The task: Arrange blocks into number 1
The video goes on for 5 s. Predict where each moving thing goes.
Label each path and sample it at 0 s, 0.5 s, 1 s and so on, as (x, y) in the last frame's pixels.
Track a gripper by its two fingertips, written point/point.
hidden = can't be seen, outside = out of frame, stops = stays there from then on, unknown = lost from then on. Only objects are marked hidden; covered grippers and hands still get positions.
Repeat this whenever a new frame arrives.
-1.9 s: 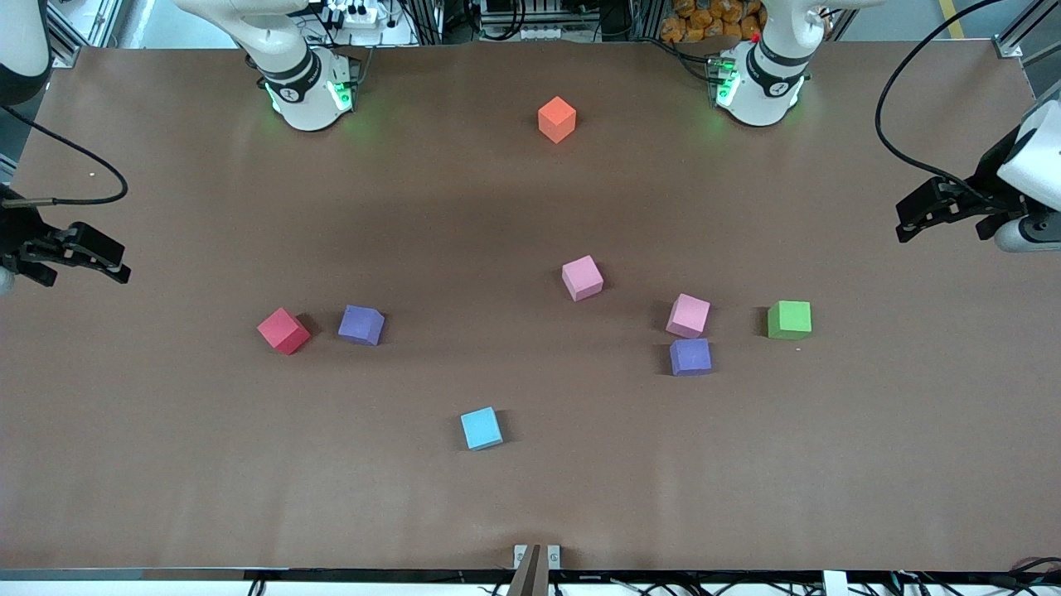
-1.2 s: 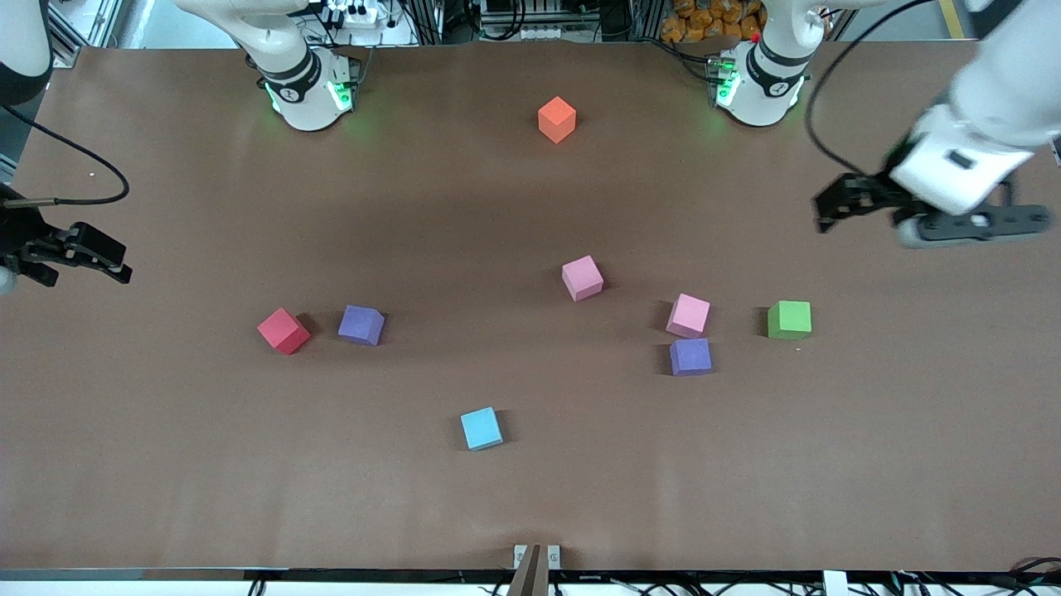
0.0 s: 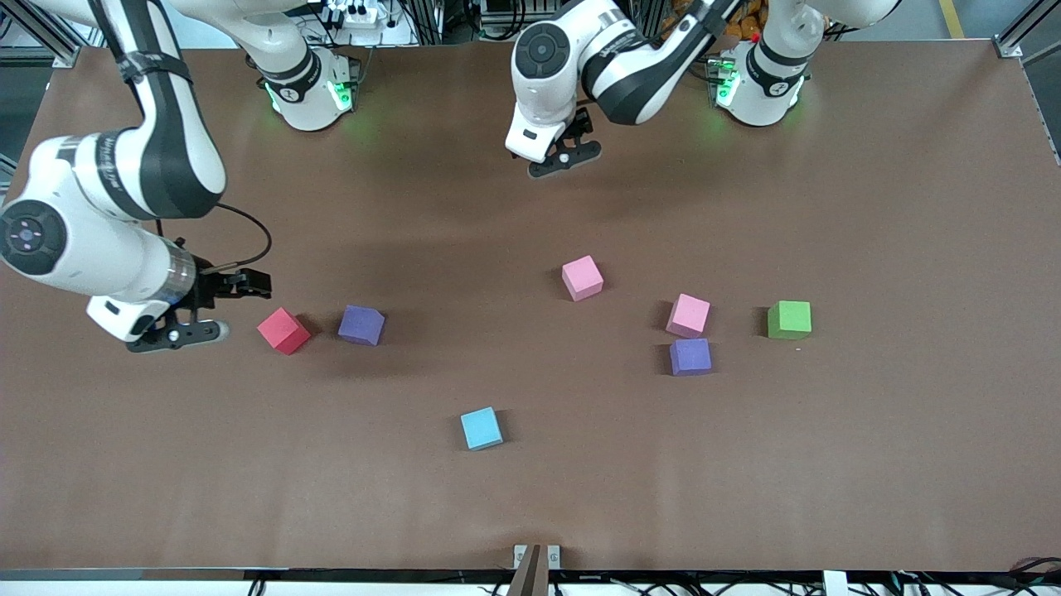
orange block: hidden hidden hidden (557, 119) (557, 119) (557, 119) (557, 120) (553, 132) (547, 154) (542, 166) (543, 173)
red block: (283, 331) (283, 331) (283, 331) (283, 331) (283, 331) (283, 331) (283, 335) (279, 345) (270, 344) (280, 322) (304, 303)
robot's left gripper: (530, 156)/(573, 141) (531, 163)/(565, 139) (538, 147)/(567, 120) (540, 131)/(566, 104) (542, 125)/(568, 99) (543, 127)/(569, 103) (542, 129)/(567, 105) (544, 132)/(562, 119) (534, 153)/(557, 146) (531, 172)/(555, 169) (529, 167)/(553, 167)
robot's right gripper: (214, 302)/(266, 293) (241, 309)/(285, 288) (245, 324)/(285, 300) (257, 334)/(295, 309) (259, 341)/(297, 317) (262, 346)/(299, 323) (269, 343)/(293, 327) (264, 350)/(292, 337) (254, 347)/(286, 344) (249, 320)/(282, 322) (297, 296)/(327, 303)

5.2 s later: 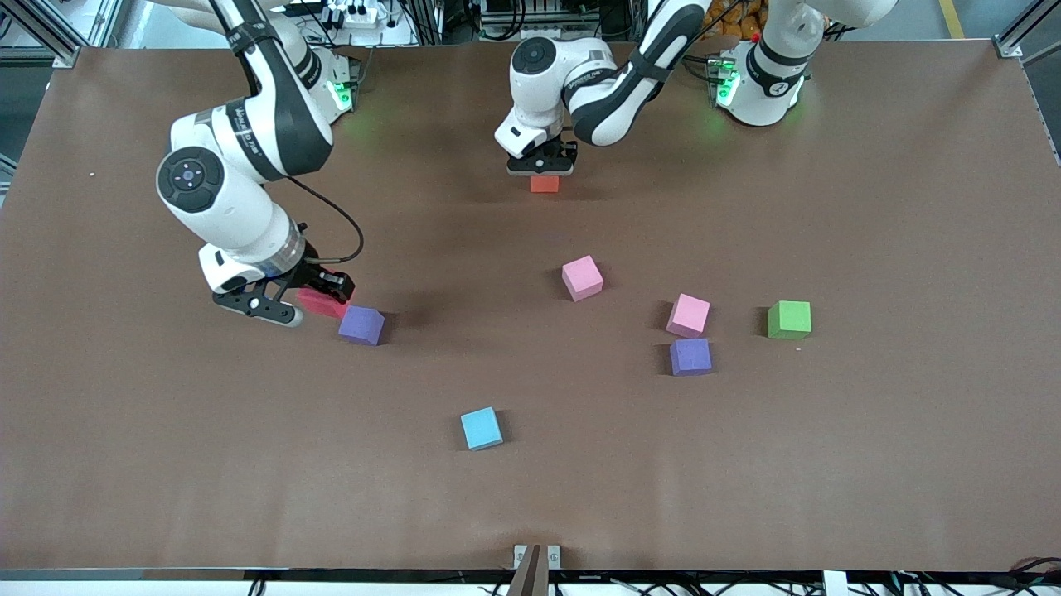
red block: (322, 298) (350, 287) (405, 263) (472, 229) (510, 206) (539, 194) (549, 192) (548, 193) (547, 193) (547, 187) hidden
pink block: (582, 278) (582, 278) (582, 278) (582, 279) (582, 281) (584, 284) (592, 298) (597, 301) (585, 292) (554, 266) (549, 249)
robot's left gripper: (530, 172)/(556, 172) (524, 188)/(565, 184) (542, 236)/(586, 226) (562, 279)/(602, 263) (564, 287)/(600, 268) (569, 288)/(592, 276) (582, 306)/(605, 294) (583, 306)/(606, 295) (582, 305)/(605, 295) (541, 269)/(566, 262) (524, 235)/(549, 233)
robot's right gripper: (314, 290)/(344, 298) (336, 282)/(365, 290) (396, 254)/(426, 259) (458, 225)/(489, 226) (502, 199)/(530, 197) (523, 190)/(549, 187) (536, 188)/(562, 186) (534, 189)/(562, 187) (526, 191)/(567, 190) (437, 210)/(480, 220) (343, 257)/(383, 272)

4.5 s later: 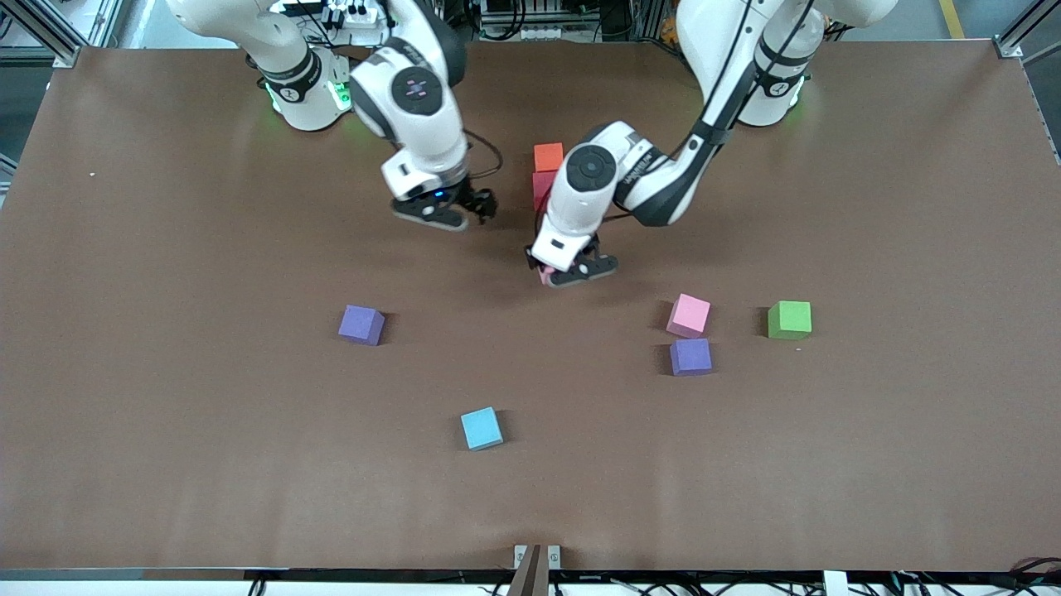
pink block: (554, 267) (549, 249) (545, 232) (546, 224) (547, 221) (547, 220) (547, 219) (547, 219) (547, 219) hidden hidden
purple block: (361, 324) (361, 324) (361, 324) (360, 325) (377, 320) (408, 310) (441, 299) (498, 279) (541, 267) (549, 255) (550, 249)
robot's left gripper: (543, 271)/(567, 264) (524, 235)/(549, 233) (529, 228)/(554, 229) (531, 220)/(556, 221) (530, 223)/(563, 223) (523, 234)/(567, 232) (597, 285)/(643, 275) (665, 302)/(712, 316) (677, 302)/(720, 321) (675, 308)/(716, 325) (680, 314)/(707, 322)
robot's right gripper: (441, 209)/(483, 219) (345, 255)/(386, 271) (332, 290)/(373, 299) (339, 310)/(378, 319) (344, 321)/(377, 328) (369, 322)/(395, 327) (425, 297)/(451, 299) (491, 272)/(518, 270) (527, 266)/(553, 263) (534, 252)/(559, 249) (533, 246)/(563, 243)

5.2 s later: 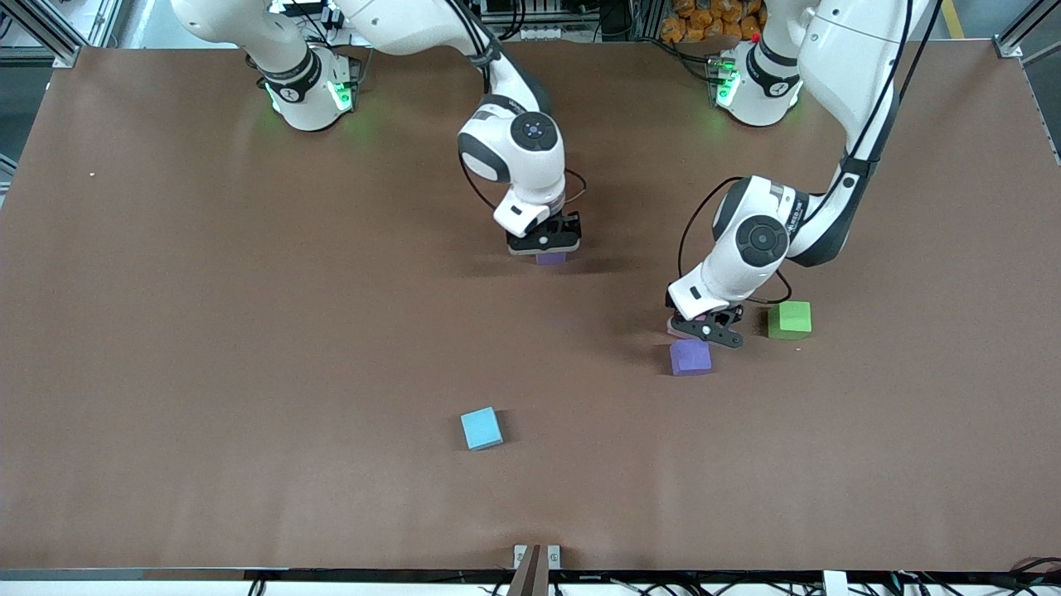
pink block: (688, 315) (647, 312) (606, 310) (565, 307) (536, 302) (535, 295) (539, 284) (541, 282) (542, 279) stops
robot's left gripper: (677, 314)/(703, 322) (639, 304)/(665, 310) (599, 298)/(625, 301) (549, 300)/(576, 304) (521, 294)/(547, 296) (522, 286)/(547, 288) (527, 277)/(552, 279) (528, 276)/(553, 278) (529, 274)/(554, 276) (531, 273)/(555, 275) (528, 270)/(569, 273)
robot's right gripper: (525, 249)/(564, 246) (433, 268)/(478, 276) (345, 283)/(393, 294) (273, 293)/(320, 310) (222, 291)/(275, 305) (216, 294)/(270, 307) (219, 295)/(273, 308) (189, 293)/(248, 300) (137, 287)/(201, 290) (116, 290)/(181, 285) (116, 289)/(180, 284)

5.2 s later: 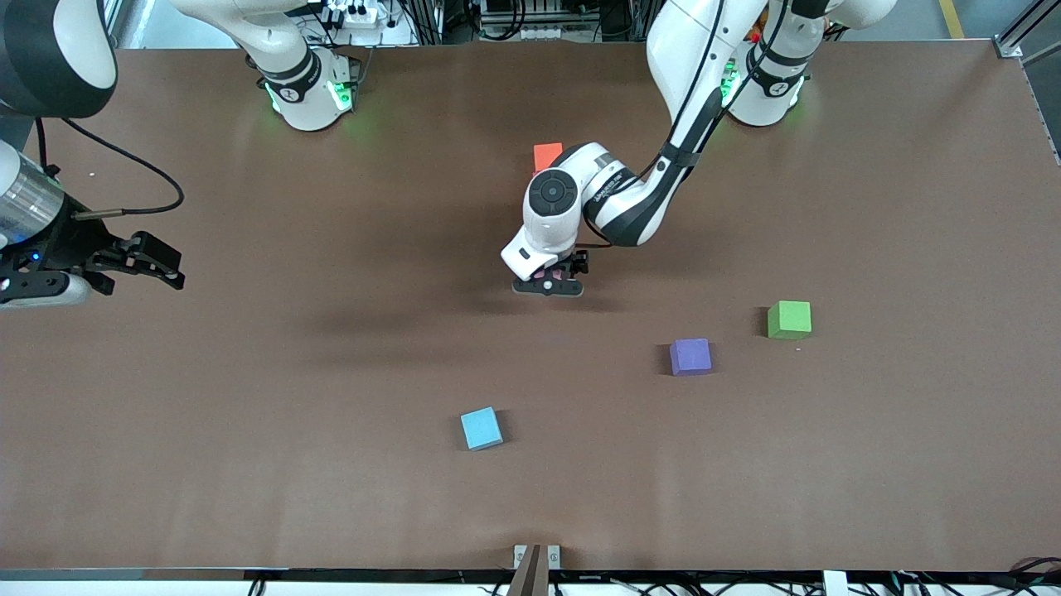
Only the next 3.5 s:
robot's left gripper: (527, 271)/(569, 273) (558, 294)/(606, 289) (678, 301)/(733, 291) (800, 275)/(861, 266) (877, 227)/(942, 216) (889, 202)/(958, 194) (881, 192)/(951, 189) (884, 190)/(955, 188)
robot's right gripper: (116, 289)/(180, 284) (106, 287)/(171, 283) (79, 269)/(143, 273) (70, 270)/(136, 271) (61, 270)/(127, 272) stops

